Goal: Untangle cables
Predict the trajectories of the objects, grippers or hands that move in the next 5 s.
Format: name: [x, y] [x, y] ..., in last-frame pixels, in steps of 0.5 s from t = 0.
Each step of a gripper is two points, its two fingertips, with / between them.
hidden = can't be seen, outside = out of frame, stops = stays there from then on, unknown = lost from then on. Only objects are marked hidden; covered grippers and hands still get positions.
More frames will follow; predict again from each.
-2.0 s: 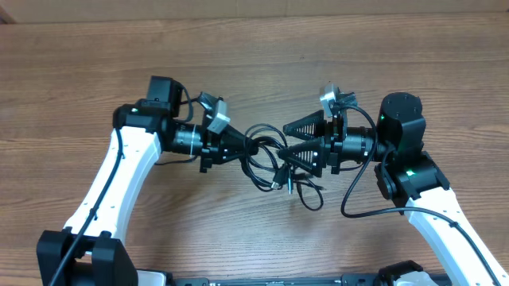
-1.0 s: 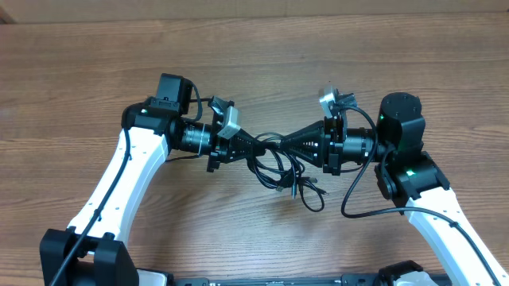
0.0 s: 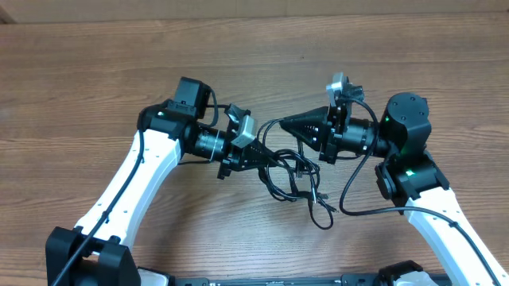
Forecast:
tangled black cable bundle: [293, 173] [293, 172] [282, 167] [277, 163] [278, 164] [279, 165] [280, 167] [281, 166] [282, 165] [289, 170] [296, 180]
robot's left gripper: [277, 161]/[277, 161] [277, 163]/[277, 163] [272, 159]/[272, 159] [259, 149]/[259, 149] [259, 149]/[259, 149] [266, 153]/[266, 153] [266, 153]/[266, 153] [266, 152]/[266, 153] [266, 152]/[266, 152] [282, 167]/[282, 167] [284, 170]/[284, 170]
robot's right gripper: [283, 122]/[283, 122] [290, 114]/[309, 100] [284, 132]/[301, 111] [283, 148]/[293, 129] [285, 147]/[290, 134] [285, 149]/[289, 137] [281, 151]/[283, 144] [282, 149]/[282, 149] [280, 147]/[280, 147] [283, 126]/[283, 126] [289, 121]/[298, 115]

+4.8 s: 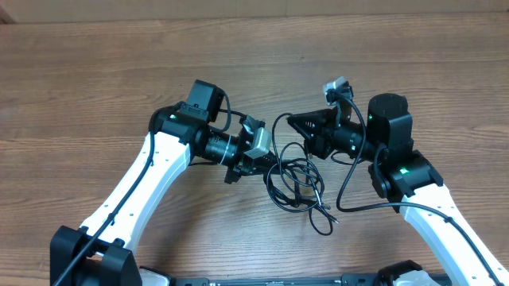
tangled black cable bundle: [297, 177] [293, 184] [289, 174] [287, 172] stops
robot's left gripper: [284, 170]/[284, 170] [282, 169]/[282, 169] [276, 161]/[276, 162] [273, 159]/[273, 159] [274, 155]/[274, 155] [273, 153]/[273, 153] [273, 153]/[273, 153] [272, 153]/[272, 154] [272, 155]/[272, 155] [275, 163]/[275, 163] [274, 165]/[274, 166]
robot's right gripper: [291, 119]/[291, 119] [278, 134]/[301, 117] [275, 154]/[290, 136] [277, 156]/[284, 146] [278, 156]/[282, 149] [275, 160]/[280, 150] [277, 154]/[280, 150] [279, 151]/[279, 150] [278, 147]/[278, 147] [277, 137]/[277, 137] [285, 133]/[285, 133]

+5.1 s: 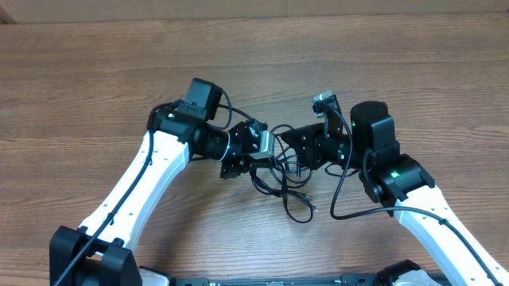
tangled black cable bundle: [284, 172] [288, 175] [287, 175] [262, 177] [229, 177] [249, 178] [263, 179] [267, 179] [271, 179] [275, 175] [279, 172]
robot's left gripper: [274, 166]/[274, 166] [276, 170]/[276, 170] [276, 170]/[276, 171] [256, 166]/[256, 166] [225, 161]/[225, 161] [245, 165]/[245, 165] [259, 165]/[259, 165] stops
robot's right gripper: [288, 134]/[288, 134] [315, 121]/[315, 121] [305, 123]/[342, 118] [300, 134]/[335, 128] [288, 144]/[319, 133] [275, 177]/[292, 144] [267, 188]/[279, 151] [270, 166]/[272, 159] [274, 153]/[274, 153] [307, 125]/[307, 125] [313, 132]/[320, 132]

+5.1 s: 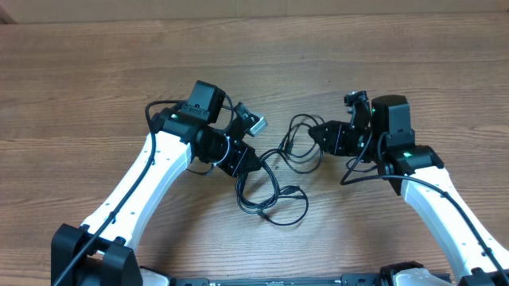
tangled black cable bundle: [279, 172] [277, 171] [272, 169] [267, 167] [274, 148] [289, 111] [297, 105] [297, 107] [297, 106] [286, 109] [288, 110]
robot's left gripper: [260, 166]/[260, 166] [259, 164]/[259, 164] [252, 162]/[252, 162] [248, 160]/[248, 160] [253, 144]/[253, 144] [265, 113]/[265, 113] [272, 109]/[273, 109] [273, 110]/[273, 110] [272, 110]/[272, 110] [263, 111]/[263, 111] [265, 113]/[266, 113]
robot's right gripper: [311, 132]/[322, 133] [304, 133]/[330, 136] [305, 136]/[333, 132] [300, 140]/[323, 125] [294, 149]/[311, 132] [295, 159]/[312, 146] [296, 158]/[311, 146] [297, 150]/[306, 141] [295, 142]/[302, 134] [294, 134]/[300, 126] [295, 131]/[303, 122]

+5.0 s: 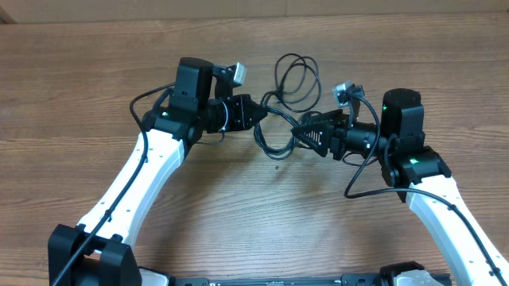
tangled black cable bundle: [288, 110] [298, 117] [301, 119] [299, 121] [294, 126] [304, 126] [327, 119] [323, 120] [320, 121] stops
robot's left gripper: [266, 113]/[266, 113] [274, 118]/[274, 118] [275, 117]/[276, 117] [274, 117]/[274, 117] [255, 115]/[282, 115] [260, 109]/[283, 122] [260, 113]/[281, 146] [283, 124]/[287, 166] [310, 124]/[307, 173] [313, 140]/[309, 177] [311, 145]/[309, 169]
robot's right gripper: [295, 131]/[304, 122] [292, 132]/[303, 122] [283, 137]/[289, 131] [285, 136]/[288, 133] [284, 137]/[284, 137] [304, 125]/[304, 125] [320, 117]/[320, 117] [318, 118]/[318, 118] [315, 121]/[315, 121] stops

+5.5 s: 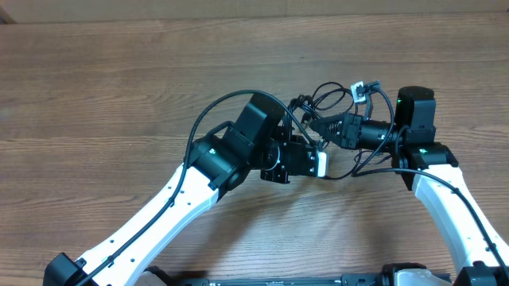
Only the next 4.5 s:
robot's left gripper: [310, 150]/[309, 162] [307, 153]/[307, 154] [308, 131]/[305, 176] [306, 135]/[305, 174] [308, 142]/[307, 164] [309, 147]/[309, 158] [309, 151]/[309, 152] [310, 150]/[310, 151] [310, 150]/[310, 150] [314, 142]/[314, 142]

